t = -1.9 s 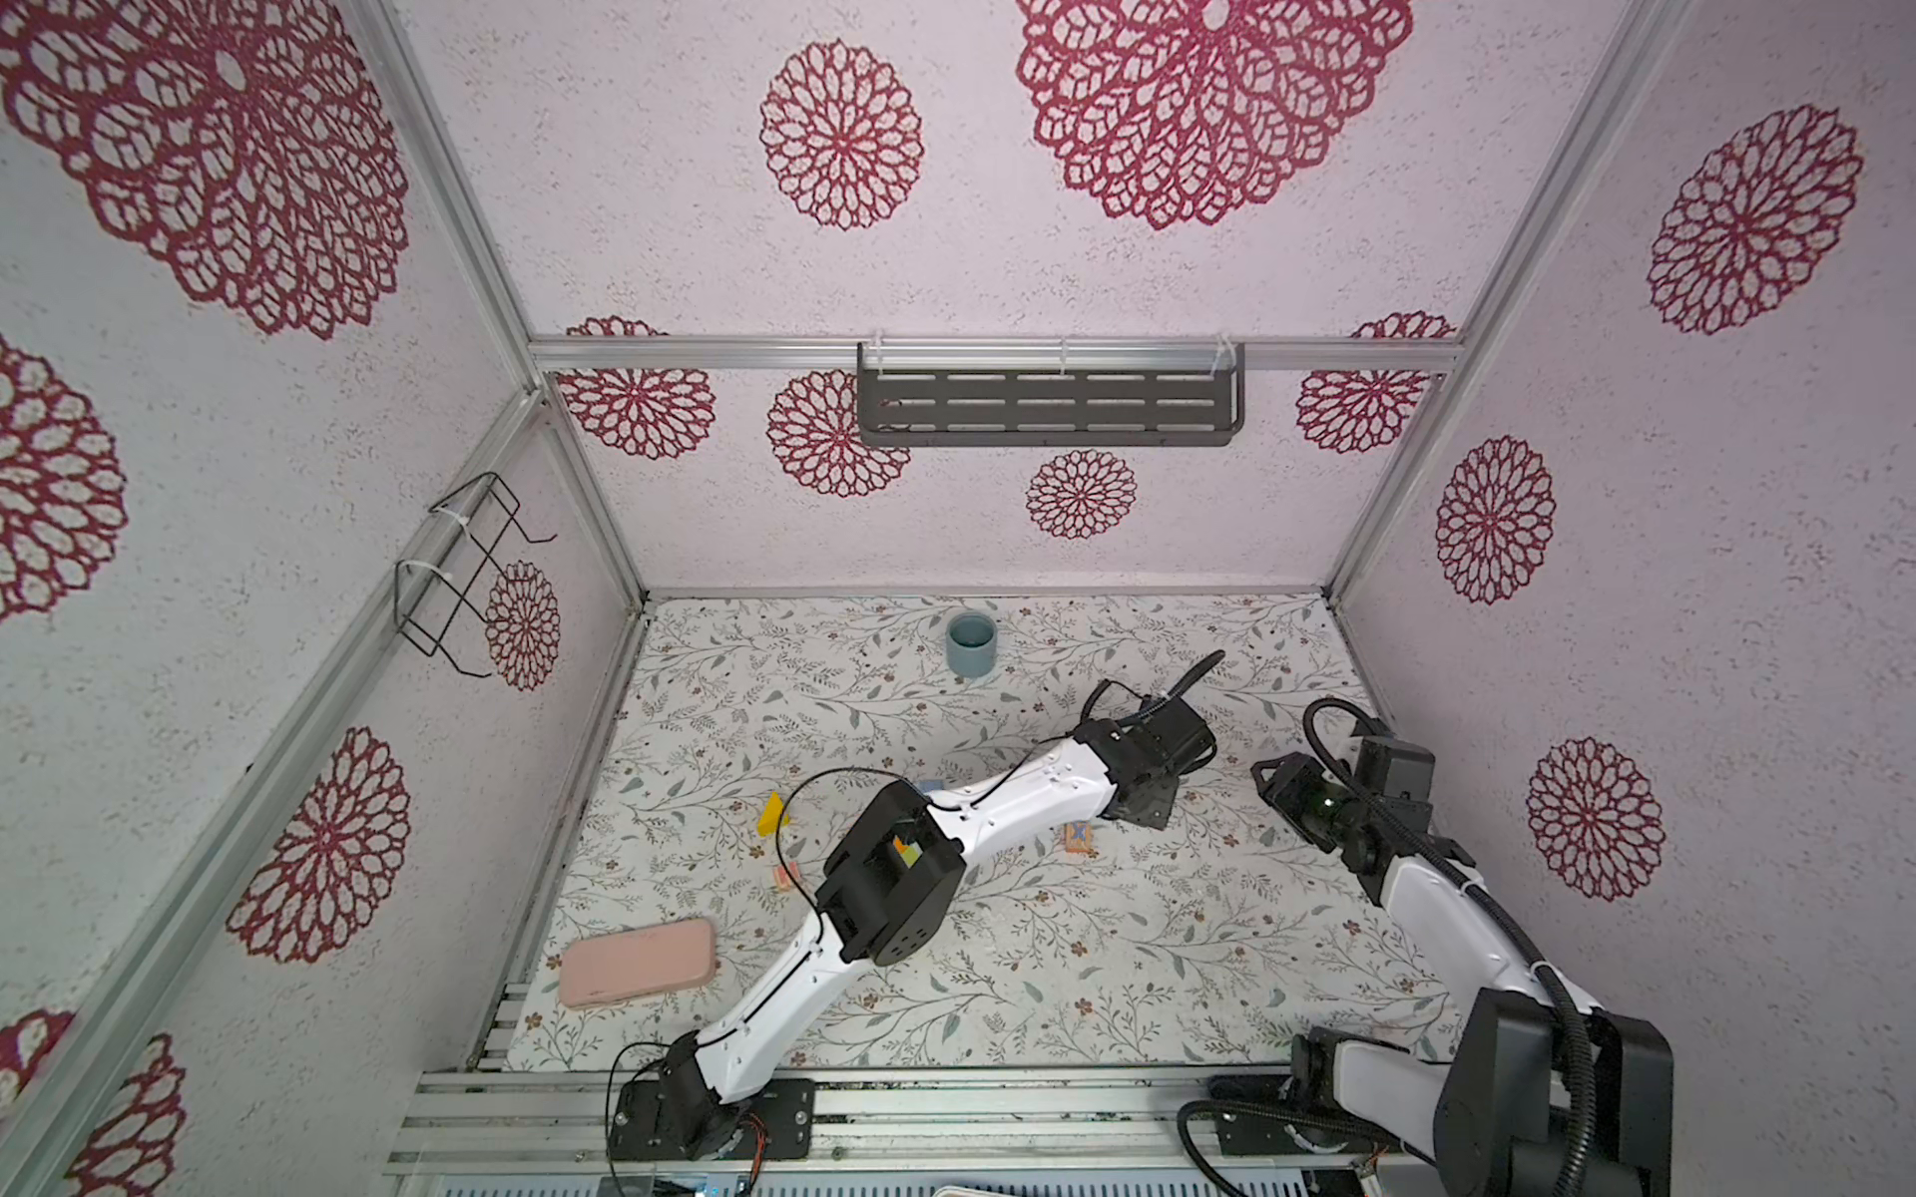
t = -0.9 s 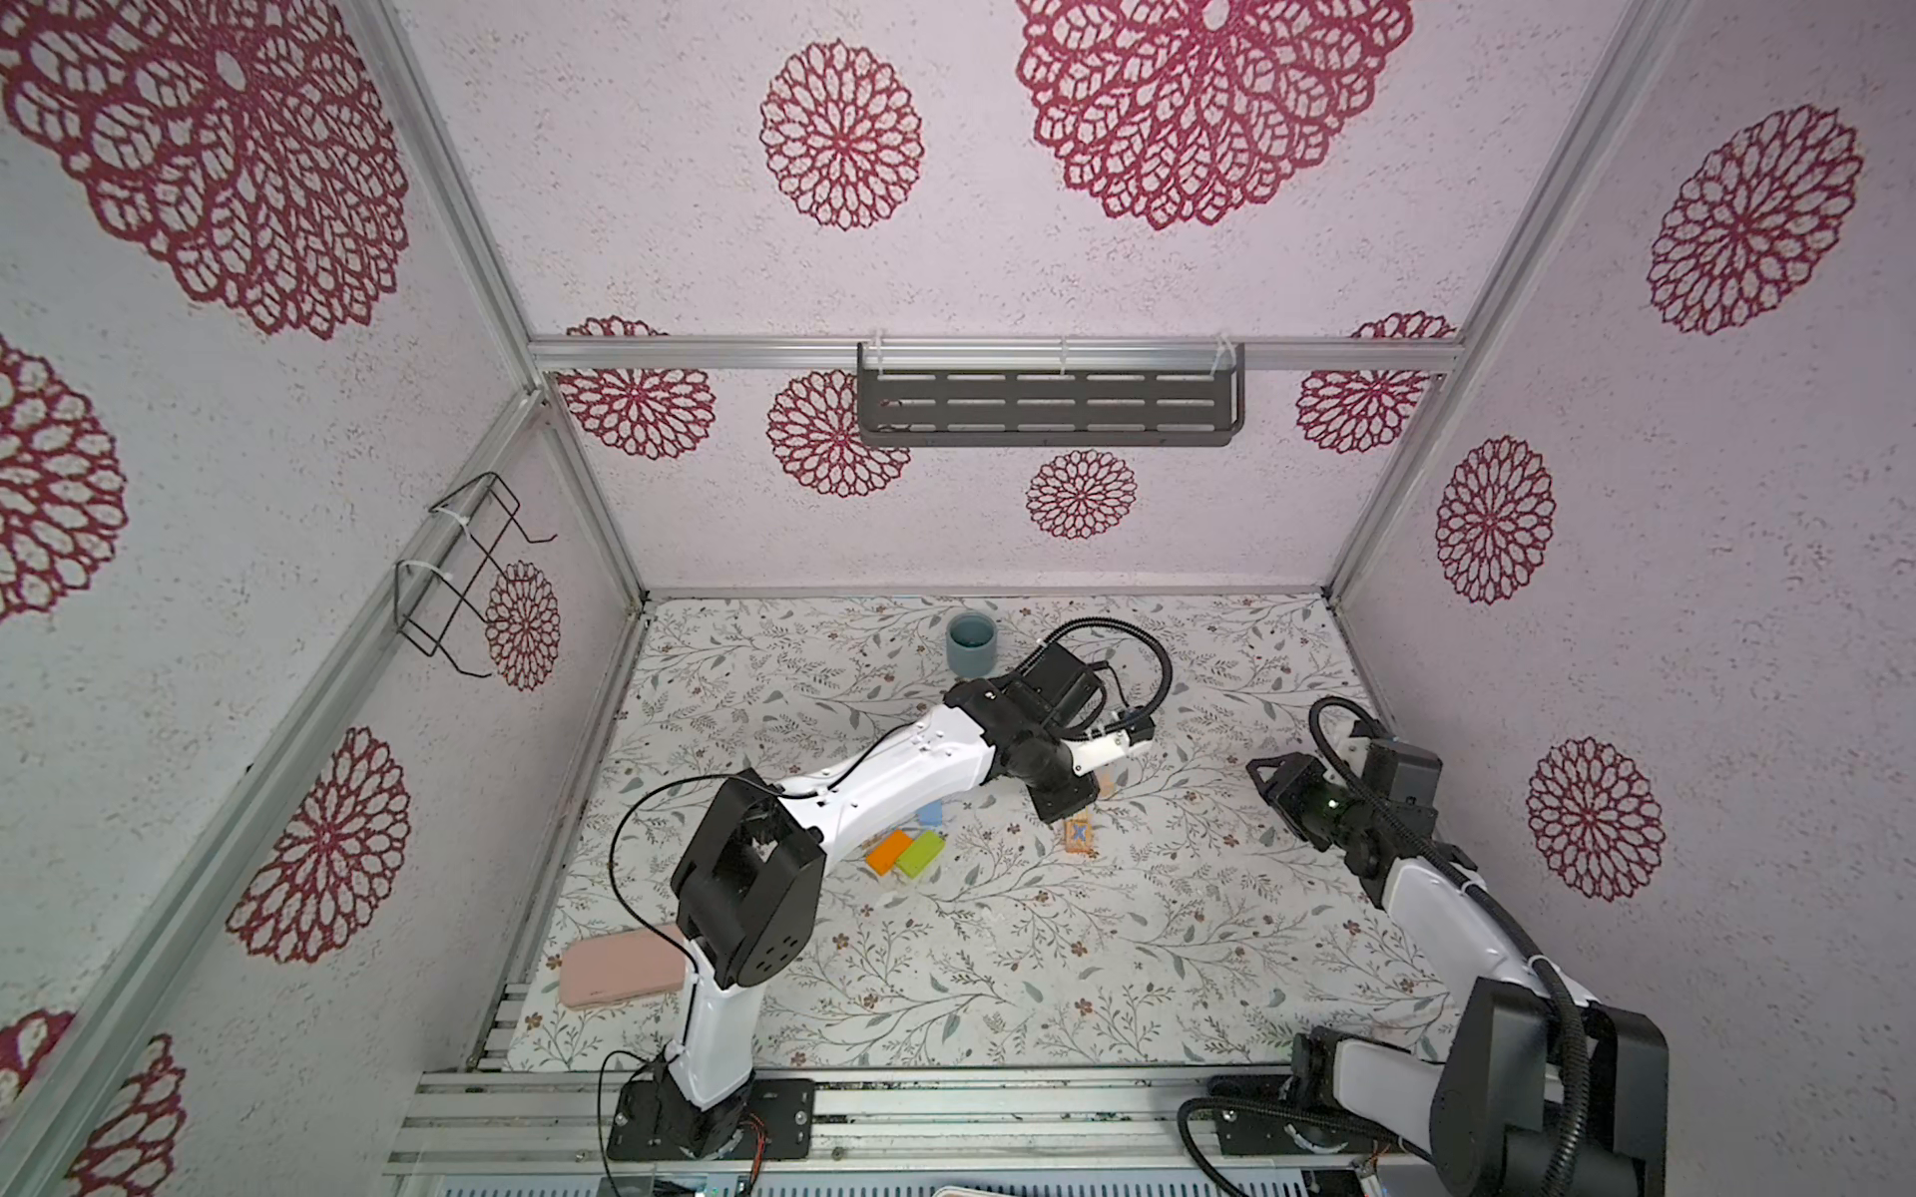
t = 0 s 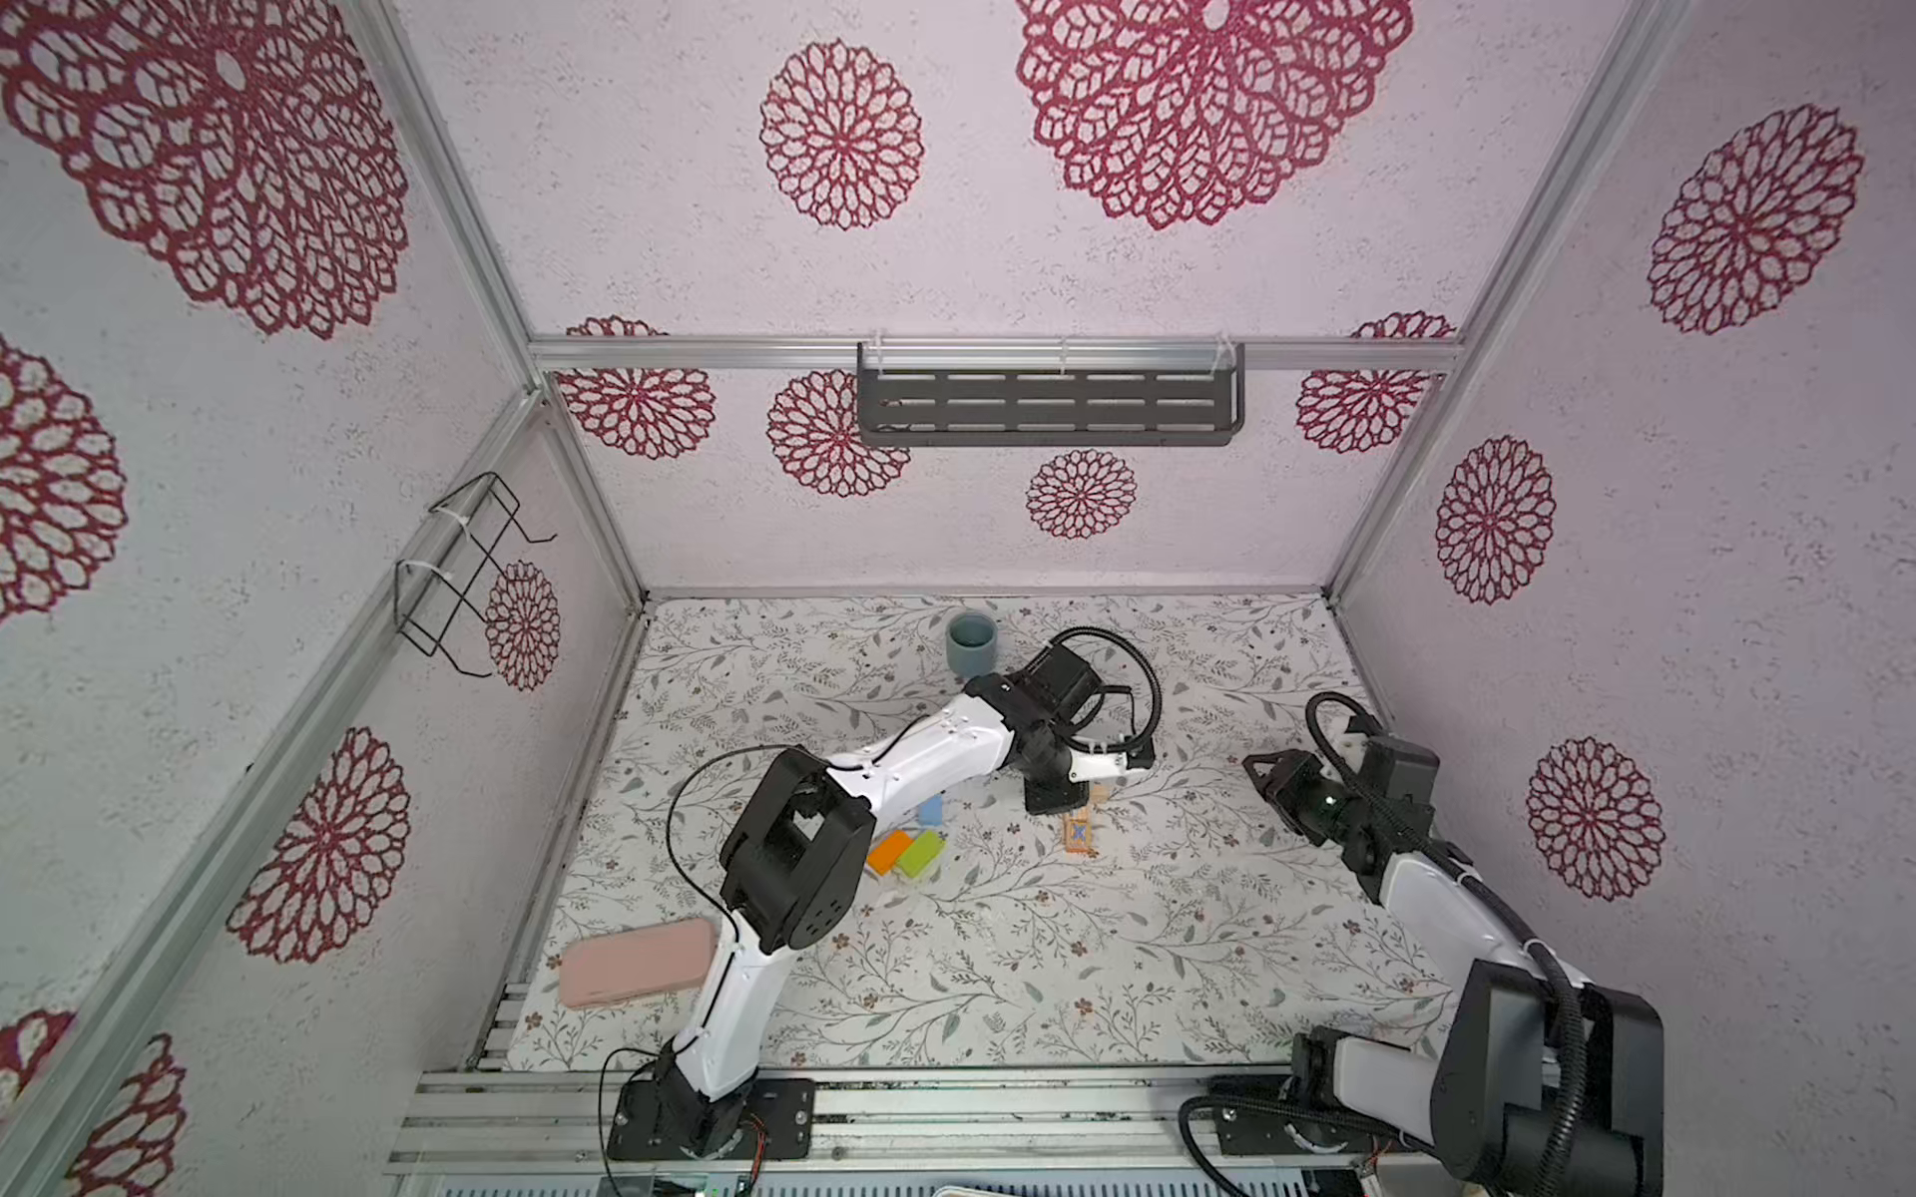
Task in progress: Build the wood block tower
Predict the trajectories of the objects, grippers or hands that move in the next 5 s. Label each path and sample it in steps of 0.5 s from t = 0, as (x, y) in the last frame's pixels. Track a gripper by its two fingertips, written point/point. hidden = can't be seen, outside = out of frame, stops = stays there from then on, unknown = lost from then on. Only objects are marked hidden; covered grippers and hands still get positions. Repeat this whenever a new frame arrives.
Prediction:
robot's left gripper: (1080, 790)/(1081, 803) (1077, 794)/(1078, 807) (1078, 793)/(1079, 806) (1076, 798)/(1077, 811) (1075, 791)/(1077, 814) (1071, 765)/(1078, 826) (1017, 674)/(1049, 751) (832, 708)/(918, 724) (746, 816)/(822, 776) (752, 845)/(819, 799) (746, 846)/(811, 797)
robot's right gripper: (1246, 760)/(1261, 779) (1243, 764)/(1258, 782) (1243, 765)/(1257, 783) (1243, 765)/(1257, 783) (1243, 765)/(1257, 783) (1238, 766)/(1256, 787) (1213, 730)/(1244, 751) (1043, 721)/(1092, 723) (918, 777)/(966, 768) (911, 795)/(952, 786) (914, 811)/(947, 804)

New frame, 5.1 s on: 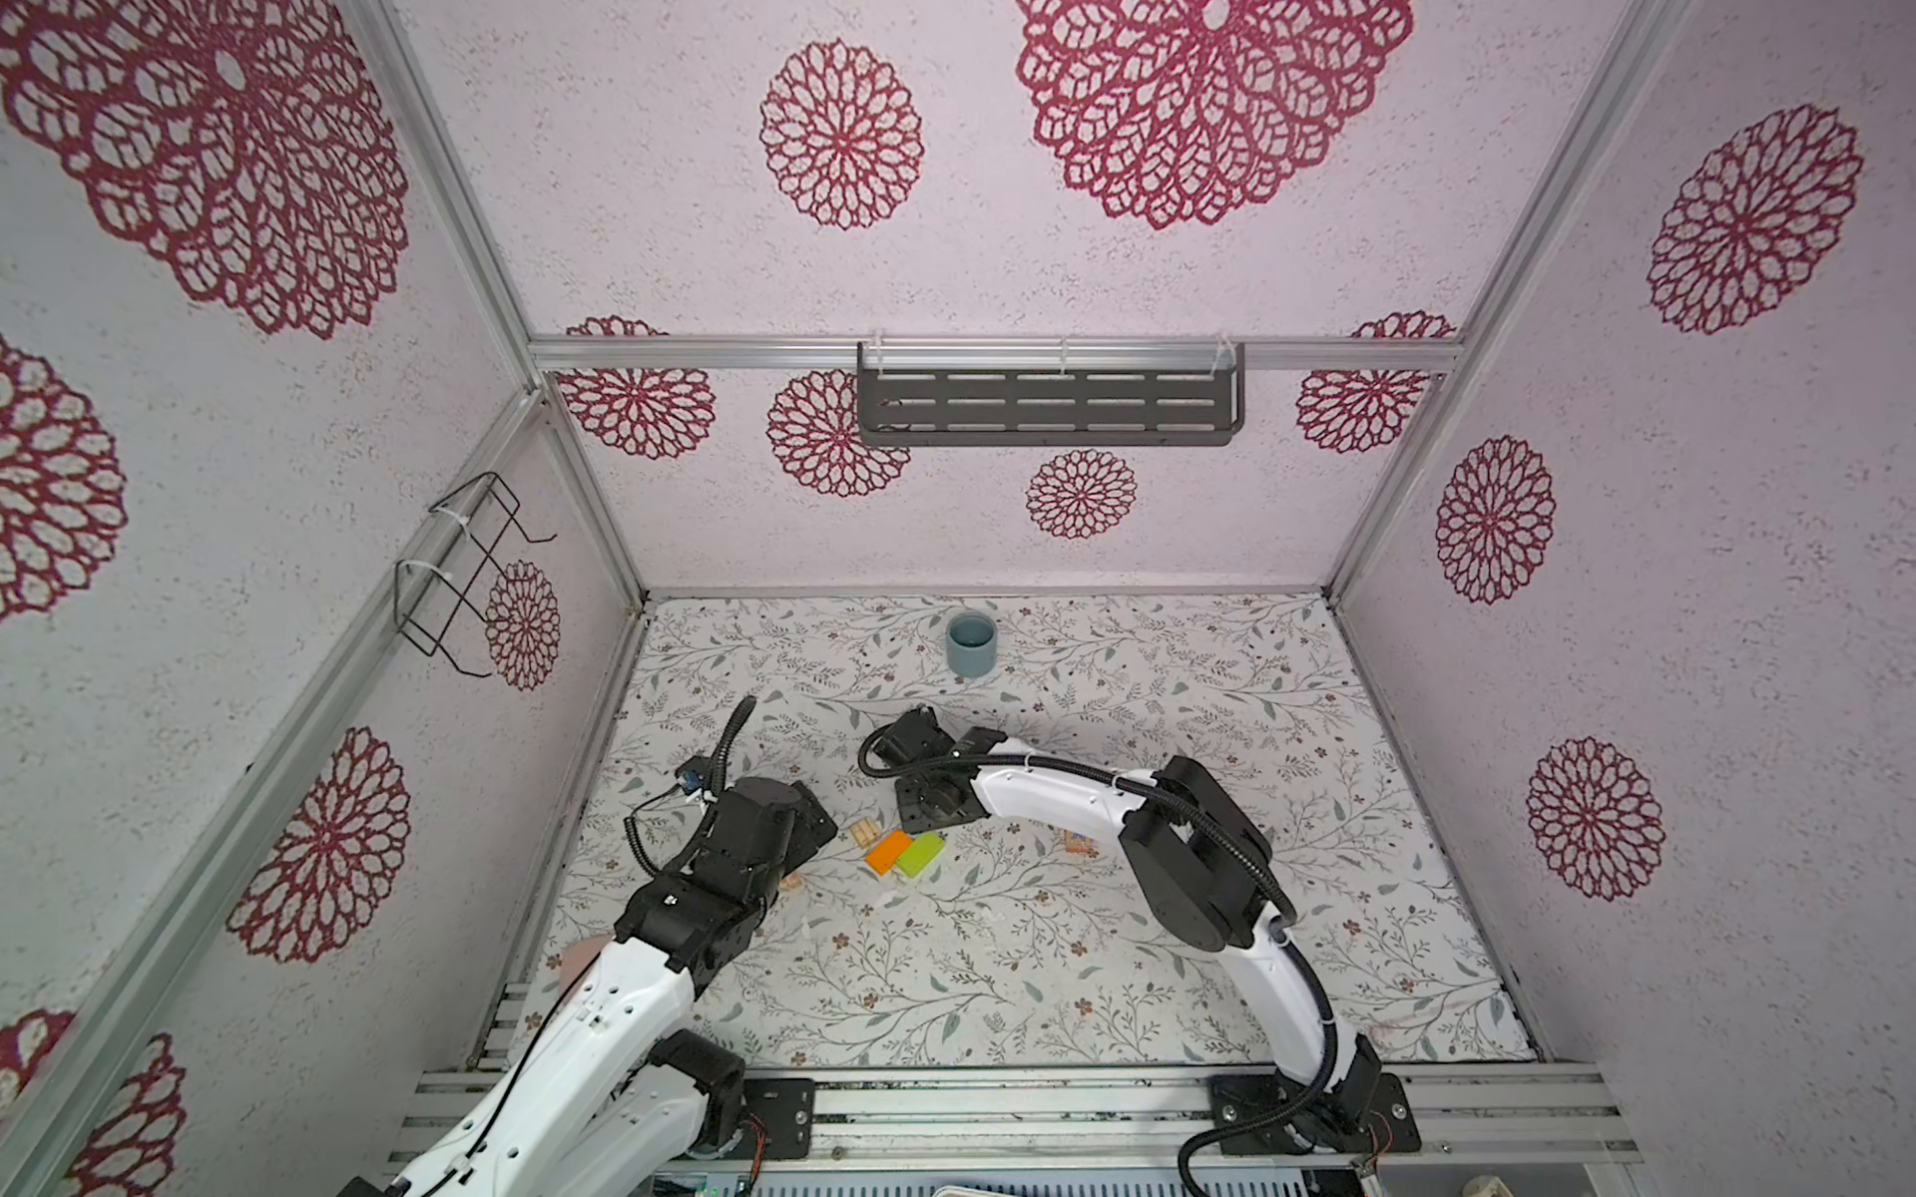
blue rectangular block: hidden hidden hidden (985, 737) (985, 730) (985, 730) (985, 730) (985, 729) (989, 725) (1003, 718) (1018, 711)
robot's left gripper: (747, 846)/(811, 797) (744, 841)/(803, 788) (804, 788)/(835, 759) (912, 723)/(939, 706) (956, 726)/(979, 713) (974, 719)/(990, 709) (979, 718)/(992, 709) (985, 723)/(995, 717) (987, 720)/(995, 714) (985, 688)/(995, 684) (1005, 673)/(1017, 674)
robot's right gripper: (915, 811)/(945, 805) (919, 810)/(941, 806) (960, 772)/(983, 769) (980, 754)/(1000, 751) (978, 749)/(998, 745) (977, 747)/(996, 743) (984, 740)/(1003, 736) (987, 741)/(1006, 736) (982, 742)/(1013, 734) (995, 749)/(1038, 735) (1118, 732)/(1156, 736)

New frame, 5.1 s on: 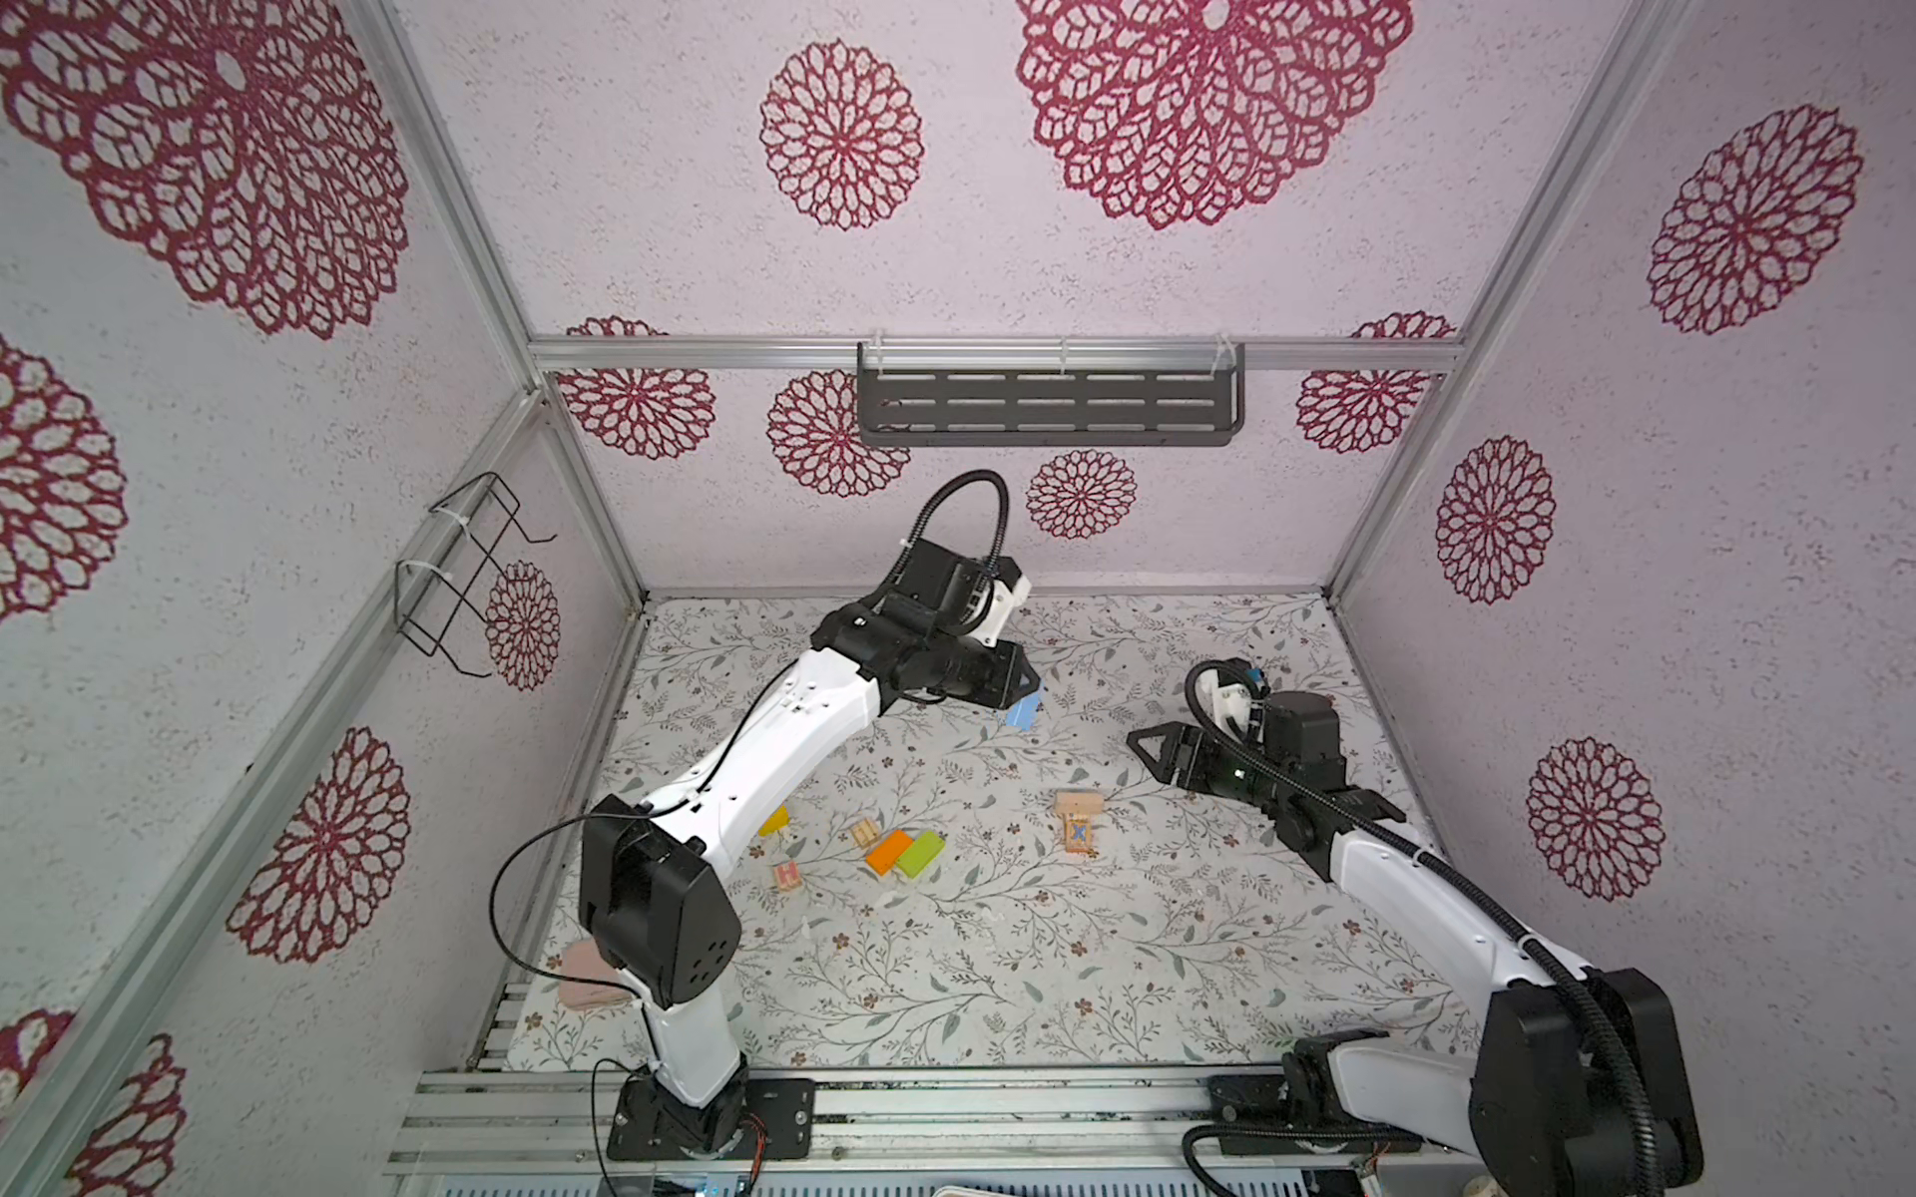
blue rectangular block: (1021, 709) (1065, 776) (1079, 824) (1084, 857) (1094, 891) (1109, 917) hidden hidden hidden hidden hidden
robot's left gripper: (1026, 682)/(1039, 685) (1092, 759)/(1101, 768) (1114, 800)/(1121, 812) (1106, 839)/(1113, 852) (1113, 892)/(1118, 906) (1115, 885)/(1126, 915) (1083, 884)/(1099, 927) (1098, 894)/(1114, 934) (1094, 903)/(1106, 934) (1093, 908)/(1103, 931) (1077, 875)/(1089, 899)
robot's right gripper: (1127, 739)/(1161, 747) (1165, 744)/(1188, 761) (1188, 750)/(1209, 772) (1188, 754)/(1208, 777) (1206, 759)/(1227, 784) (1209, 763)/(1230, 789) (1209, 763)/(1230, 789) (1209, 763)/(1230, 790) (1209, 763)/(1230, 790) (1207, 765)/(1228, 793) (1173, 803)/(1193, 824)

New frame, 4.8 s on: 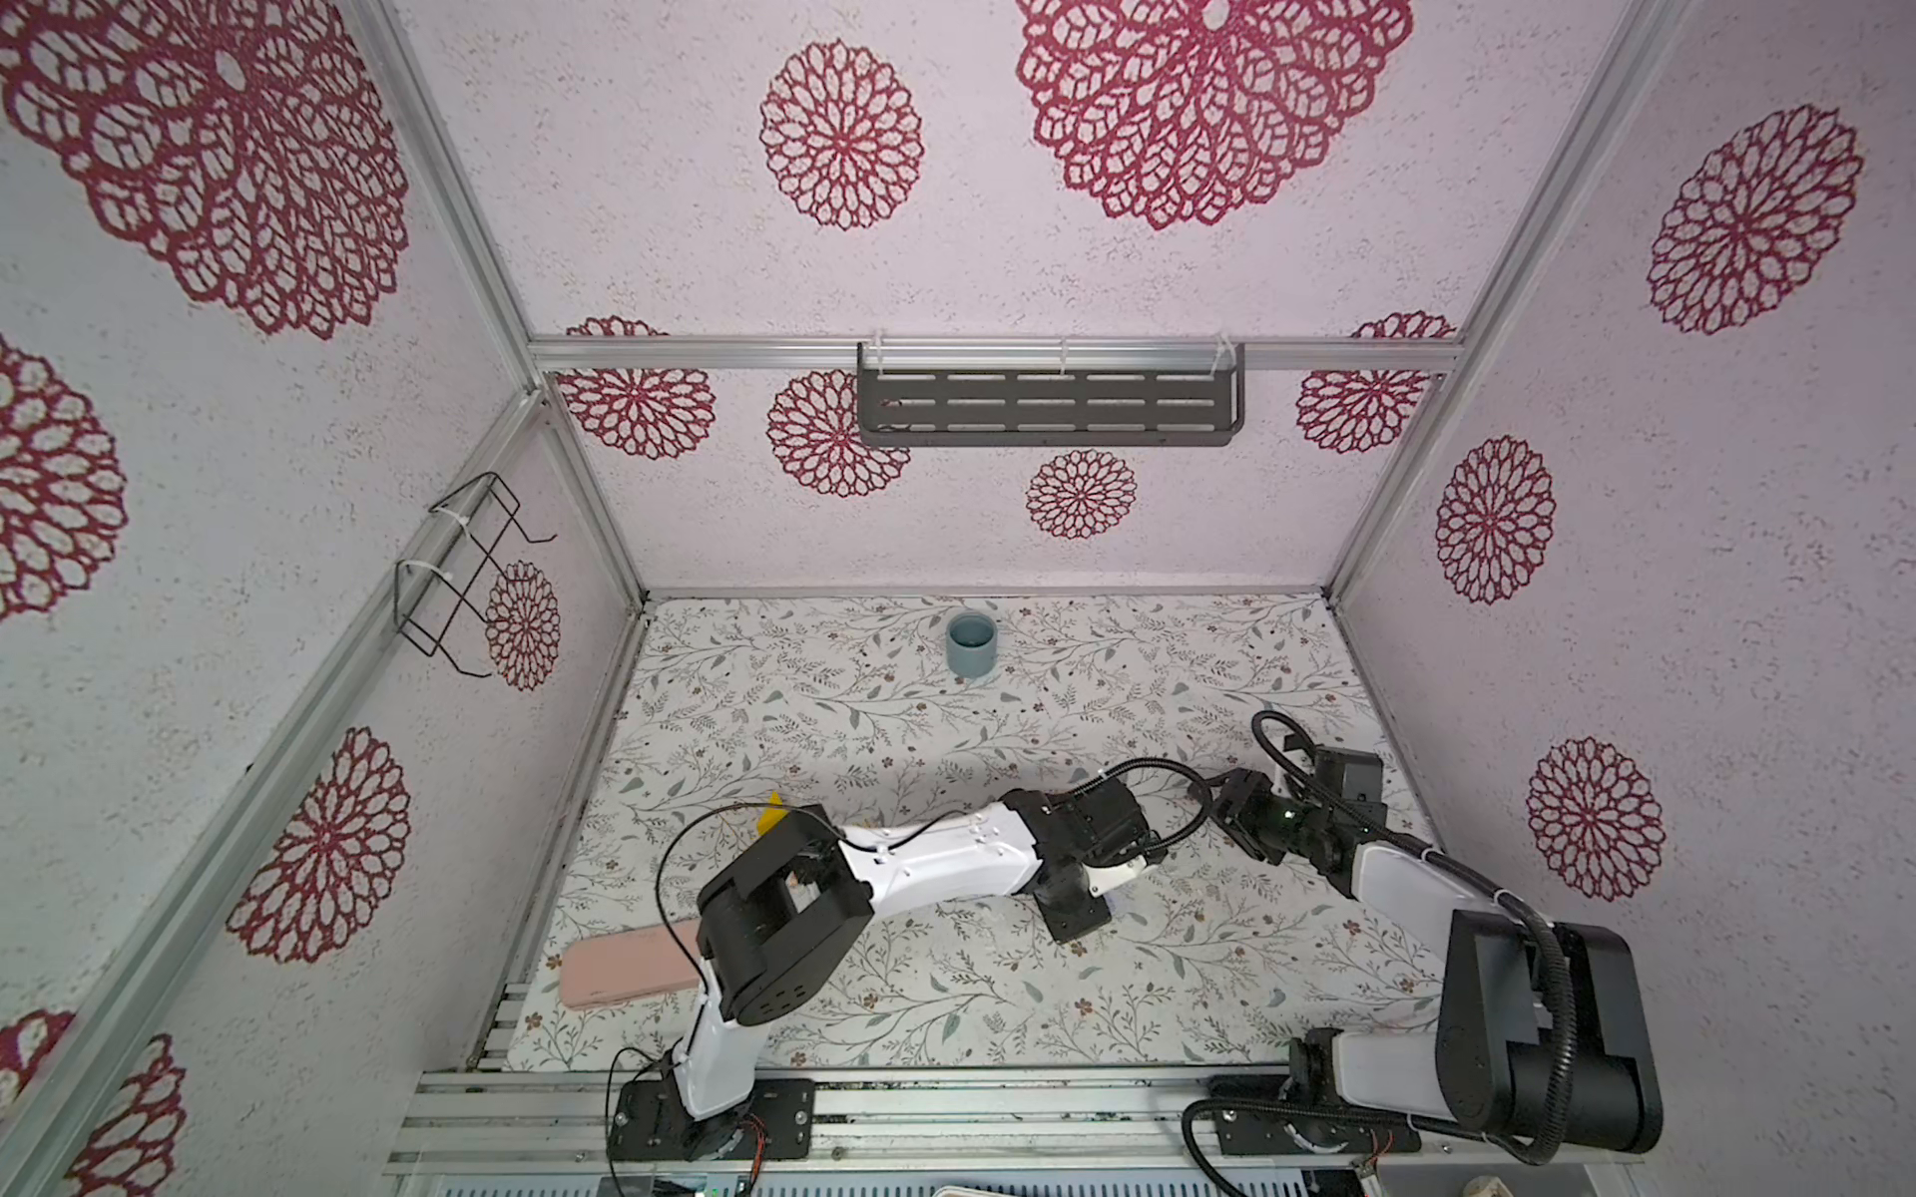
blue rectangular block: hidden (1111, 856) (1111, 814) (1109, 813) (1105, 811) hidden hidden hidden hidden hidden hidden
robot's left gripper: (1073, 899)/(1084, 922) (1077, 855)/(1089, 878) (1077, 816)/(1090, 838) (1073, 814)/(1086, 836) (1071, 810)/(1084, 831) (1073, 807)/(1086, 829) (1058, 770)/(1097, 833) (1060, 744)/(1086, 790) (1058, 730)/(1089, 787) (1059, 733)/(1084, 778) (1061, 732)/(1079, 764)
robot's right gripper: (1189, 788)/(1210, 813) (1150, 801)/(1167, 817) (1114, 801)/(1125, 814) (1104, 799)/(1111, 810) (1096, 805)/(1104, 816) (1096, 806)/(1101, 814) (1096, 802)/(1100, 807) (1103, 764)/(1107, 771) (1106, 752)/(1110, 760) stops

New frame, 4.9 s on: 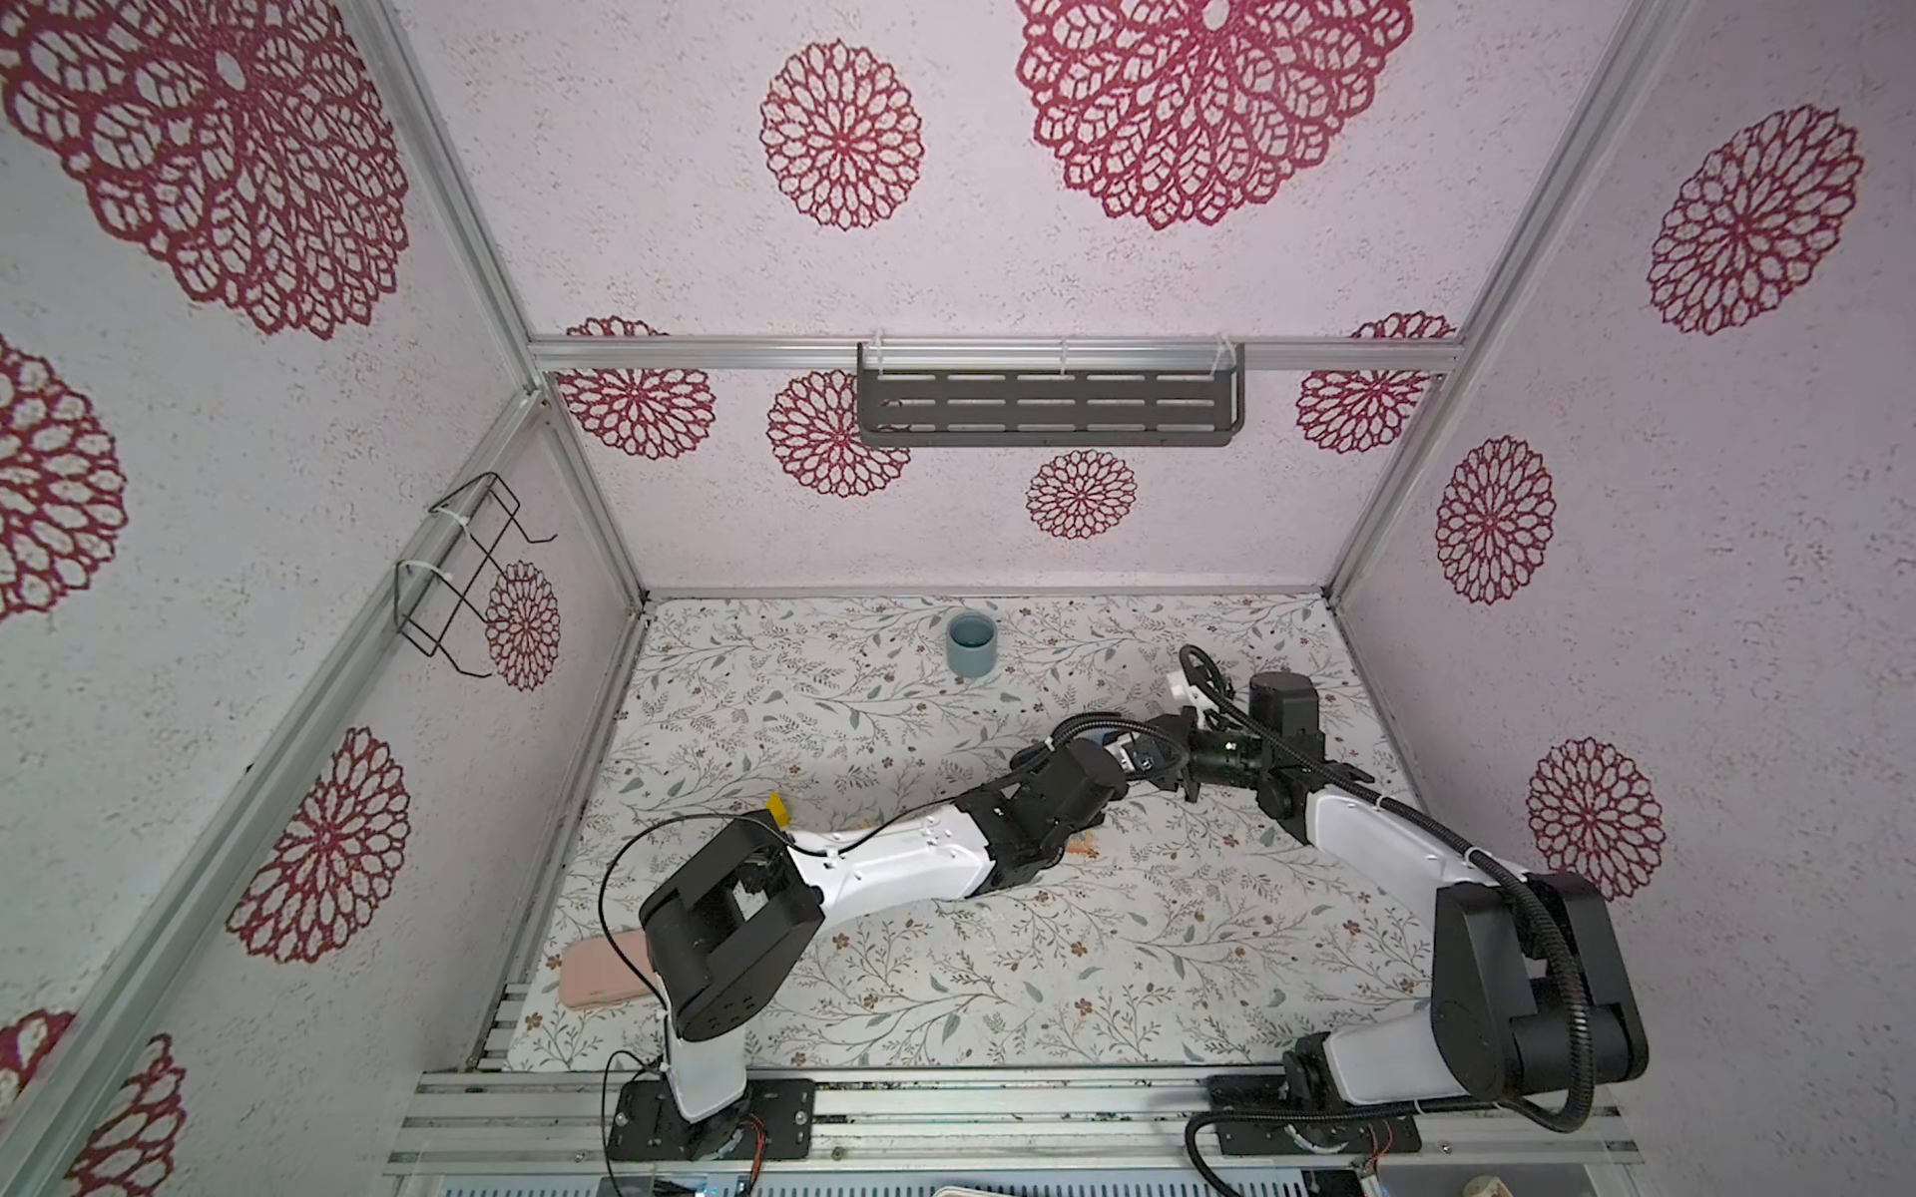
blue rectangular block: hidden hidden hidden hidden hidden hidden (1101, 843) (1087, 884) (1087, 898) stops
robot's left gripper: (1061, 733)/(1080, 768) (1065, 737)/(1076, 758) (1071, 742)/(1076, 751) (1075, 763)/(1080, 775) (1087, 789)/(1093, 801) (1068, 833)/(1074, 846) (1055, 867)/(1061, 878) (1051, 910)/(1058, 921) stops
robot's right gripper: (1106, 740)/(1108, 748) (1105, 737)/(1108, 745) (1105, 731)/(1111, 748) (1124, 716)/(1130, 739) (1151, 709)/(1158, 732) (1157, 728)/(1164, 749) (1163, 748)/(1173, 765) stops

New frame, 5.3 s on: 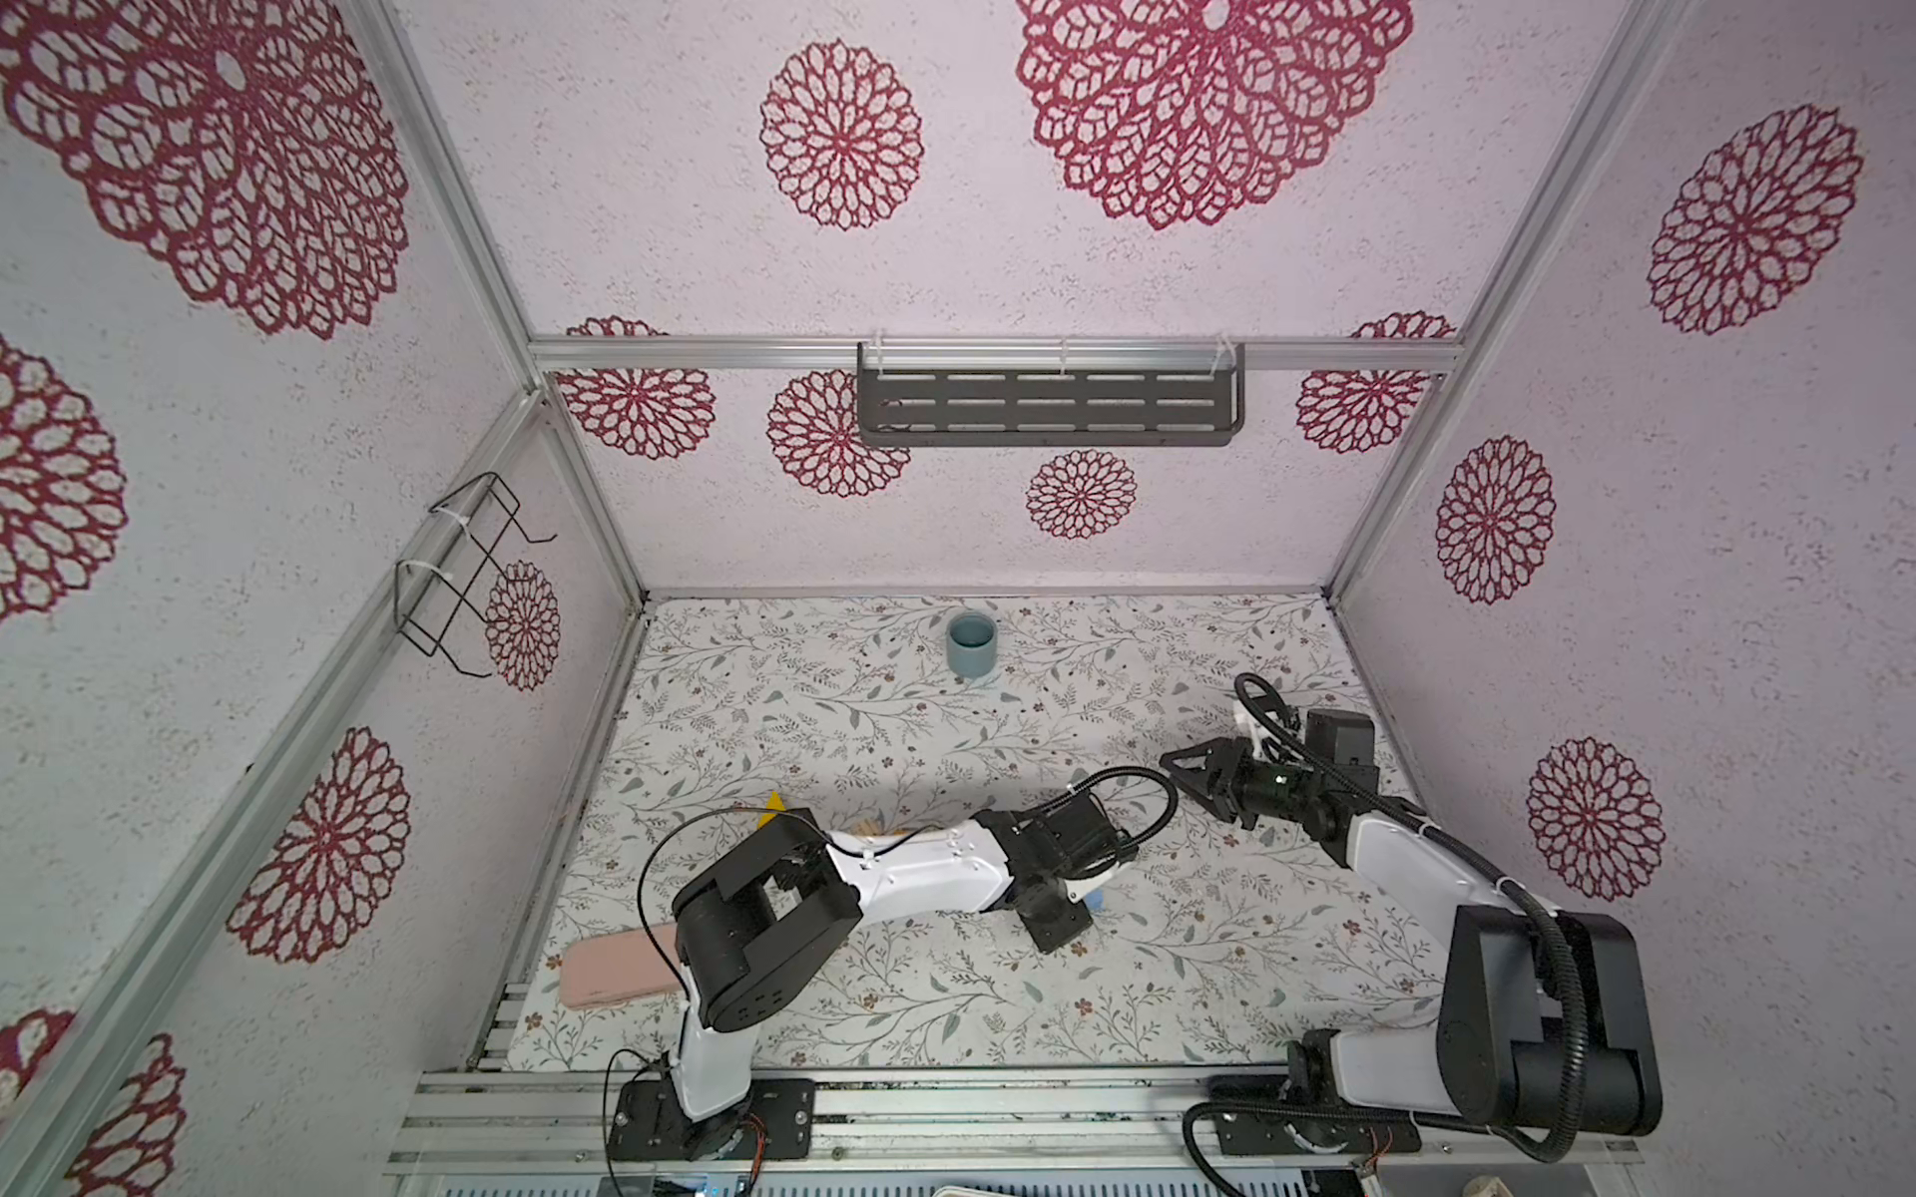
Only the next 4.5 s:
blue rectangular block: (1087, 898) (1094, 879) (1090, 850) (1078, 823) stops
robot's left gripper: (1059, 911)/(1069, 928) (1060, 912)/(1067, 924) (1068, 851)/(1075, 864) (1049, 826)/(1054, 839) (1055, 829)/(1057, 843) stops

